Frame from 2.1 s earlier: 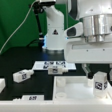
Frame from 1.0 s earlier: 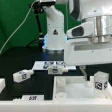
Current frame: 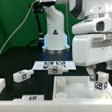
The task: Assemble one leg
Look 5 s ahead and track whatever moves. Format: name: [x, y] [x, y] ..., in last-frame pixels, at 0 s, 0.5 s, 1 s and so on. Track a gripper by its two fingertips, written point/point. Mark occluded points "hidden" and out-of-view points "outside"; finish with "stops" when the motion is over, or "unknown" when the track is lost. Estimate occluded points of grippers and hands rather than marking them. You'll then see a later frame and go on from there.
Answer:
white table leg with markers: [101, 85] [101, 85] [100, 86] [104, 85] [103, 85] [103, 85] [103, 86] [103, 86] [103, 86] [101, 86] [100, 86]
gripper: [96, 80]/[108, 76] [99, 79]/[104, 77] [99, 79]/[106, 77] [101, 76]/[111, 75] [98, 77]/[108, 77] [99, 76]/[106, 77] [98, 75]/[109, 78] [94, 76]/outside [92, 76]/outside [94, 77]/outside [94, 79]/[110, 76]

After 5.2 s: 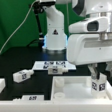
white table leg with markers: [99, 86] [100, 86] [100, 86] [101, 86] stops
white square tabletop: [80, 90] [81, 89] [82, 89] [83, 89] stops
gripper: [96, 78]/[108, 76] [98, 78]/[106, 77] [97, 78]/[108, 77] [103, 77]/outside [105, 76]/outside [97, 71]/outside [94, 72]/outside [93, 73]/outside [93, 71]/outside [94, 73]/outside [94, 79]/outside

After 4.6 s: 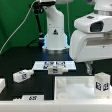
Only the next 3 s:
white table leg with markers: [102, 86] [102, 86] [99, 86] [99, 86] [98, 86] [98, 85] [97, 85]
white square tabletop: [83, 90] [83, 90] [81, 89] [80, 89] [80, 89] [80, 89] [79, 88]
gripper: [94, 74]/outside [94, 79]/outside [95, 80]/[109, 78] [96, 80]/[106, 79] [95, 79]/[105, 80] [88, 77]/[97, 80] [81, 73]/[99, 81]

